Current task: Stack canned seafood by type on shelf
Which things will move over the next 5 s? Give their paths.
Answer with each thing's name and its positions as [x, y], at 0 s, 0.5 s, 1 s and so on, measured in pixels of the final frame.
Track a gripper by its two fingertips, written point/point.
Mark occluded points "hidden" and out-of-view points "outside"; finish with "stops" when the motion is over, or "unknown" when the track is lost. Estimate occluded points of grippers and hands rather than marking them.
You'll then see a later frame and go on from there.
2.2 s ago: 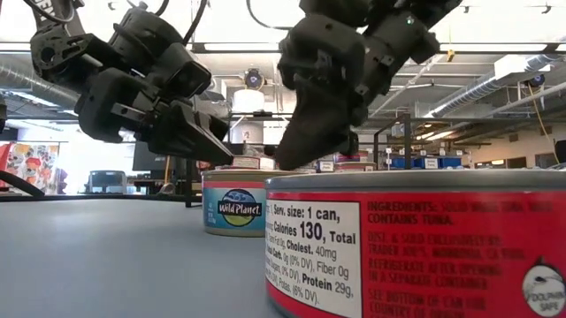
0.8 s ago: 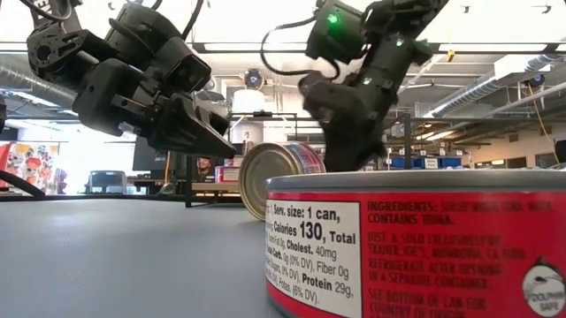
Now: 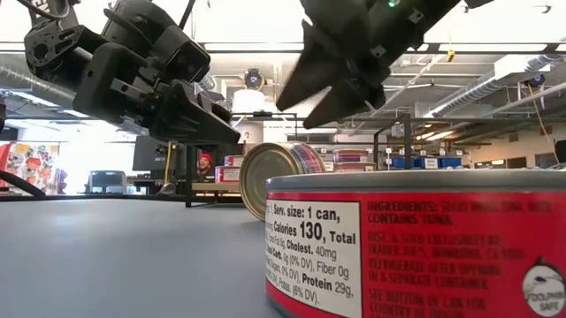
blue Wild Planet can: [283, 183] [283, 182] [284, 180] [310, 161] [336, 142] [351, 140] [353, 145] [355, 151] stops
robot's left gripper: [236, 137]/[235, 137] [237, 135]/[237, 135] [238, 134]/[237, 134] [240, 128]/[240, 128] [242, 130]/[241, 130] [242, 130]/[241, 130] [243, 131]/[242, 130] [243, 131]/[242, 131] [245, 132]/[245, 132] [263, 157]/[263, 157] [292, 177]/[290, 179]
robot's right gripper: [283, 109]/[308, 127] [276, 153]/[300, 157] [290, 157]/[302, 160] [332, 91]/[337, 91] [351, 113]/[350, 100] [357, 145]/[355, 129] [358, 157]/[355, 138] [361, 155]/[357, 130] [363, 121]/[366, 107] [378, 120]/[377, 119] [407, 179]/[407, 179]

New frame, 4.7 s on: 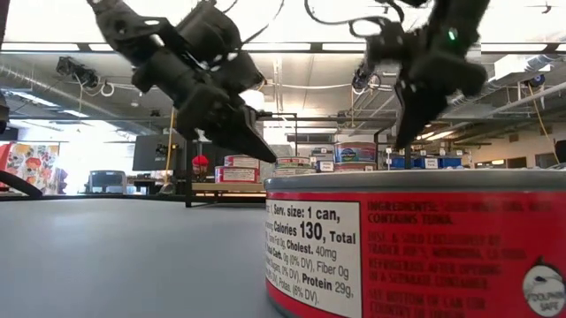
green-label seafood can: hidden hidden hidden hidden hidden hidden [291, 165] [292, 163] [294, 160] [302, 163] [302, 155]
robot's left gripper: [274, 159]/[274, 159] [298, 189]/[296, 194] [299, 188]/[298, 195] [298, 197]/[297, 201] [287, 176]/[287, 176] [291, 138]/[291, 138] [295, 132]/[295, 132] [296, 131]/[296, 131] [299, 125]/[299, 124] [310, 93]/[304, 85] [256, 62]/[248, 52]
robot's right gripper: [398, 146]/[397, 146] [407, 179]/[407, 178] [407, 177]/[407, 177] [407, 176]/[406, 176] [405, 136]/[405, 137] [348, 104]/[347, 107] [323, 152]/[325, 137] [306, 157]/[310, 139] [304, 158]/[305, 147] [314, 161]/[314, 150] [308, 145]/[308, 133]

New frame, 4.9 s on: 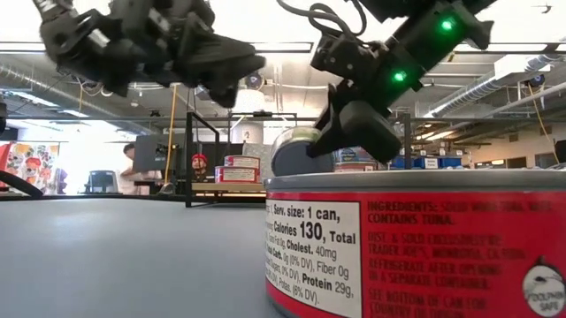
green-label seafood can: [302, 156] [299, 152] [296, 148] [294, 147] [294, 150] [294, 154] [294, 157] stops
robot's left gripper: [268, 59]/[260, 48] [238, 60]/[230, 51] [238, 61]/[230, 52] [238, 61]/[230, 52] [238, 61]/[230, 51] [238, 61]/[230, 51] [238, 61]/[230, 52] [238, 62]/[230, 52] [238, 67]/[230, 57] [238, 70]/[231, 60] [238, 74]/[230, 65]
robot's right gripper: [312, 153]/[311, 141] [299, 122]/[298, 109] [302, 140]/[300, 130] [300, 145]/[298, 135] [303, 151]/[299, 139] [304, 154]/[302, 140] [308, 156]/[307, 143] [303, 145]/[304, 144] [308, 155]/[308, 155] [310, 121]/[310, 121] [352, 37]/[351, 38]

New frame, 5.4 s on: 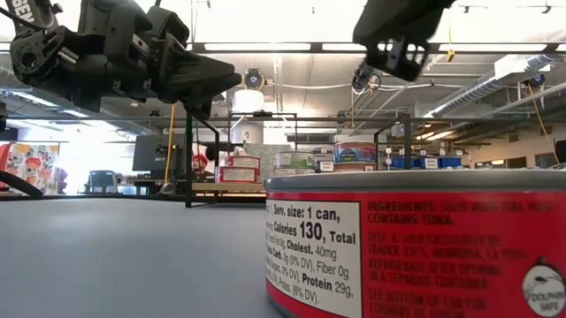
red tuna can: [432, 256] [430, 256] [429, 255] [362, 233] [303, 210] [294, 205] [302, 204] [302, 204] [299, 204] [289, 199] [280, 189]
robot's left gripper: [240, 77]/[234, 69] [241, 80]/[236, 72] [244, 80]/[239, 73] [243, 84]/[238, 77] [245, 87]/[241, 81] [244, 95]/[241, 89] [261, 124]/[261, 123] [283, 164]/[286, 158] [276, 195]/[279, 188] [274, 194]/[274, 194] [272, 195]/[272, 195]
robot's right gripper: [362, 36]/[361, 37] [392, 36]/[392, 38] [405, 141]/[417, 152] [337, 182]/[344, 187] [295, 191]/[299, 194] [296, 160]/[296, 161] [356, 127]/[356, 127] [370, 151]/[370, 151] [367, 115]/[367, 115] [364, 109]/[364, 109] [366, 103]/[366, 103]

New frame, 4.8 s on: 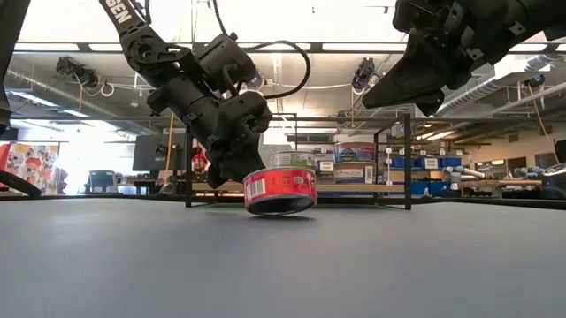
robot's right gripper: [366, 104]/[366, 104] [364, 99]/[364, 100] [359, 89]/[359, 89] [352, 76]/[352, 77] [343, 62]/[343, 64] [334, 49]/[335, 57] [335, 81]/[335, 88] [296, 152]/[297, 128] [287, 190]/[283, 157] [290, 200]/[283, 169] [288, 193]/[284, 167]

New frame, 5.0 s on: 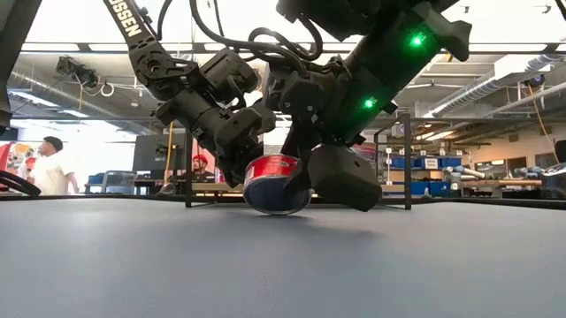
red tuna can: [277, 185] [276, 159] [261, 120] [241, 105] [238, 112] [235, 132] [241, 139] [241, 144] [240, 149] [239, 153] [238, 157]
robot's left gripper: [279, 203]/[279, 203] [277, 176]/[277, 176] [246, 116]/[246, 116] [202, 68]/[202, 67] [190, 58]/[189, 58] stops
robot's right gripper: [288, 193]/[284, 167] [287, 165]/[286, 148] [274, 119]/[275, 107] [246, 95]/[249, 85] [243, 105]/[246, 96] [240, 130]/[242, 120] [244, 134]/[247, 124] [242, 138]/[245, 129] [243, 147]/[247, 131] [242, 157]/[246, 142] [240, 153]/[247, 139]

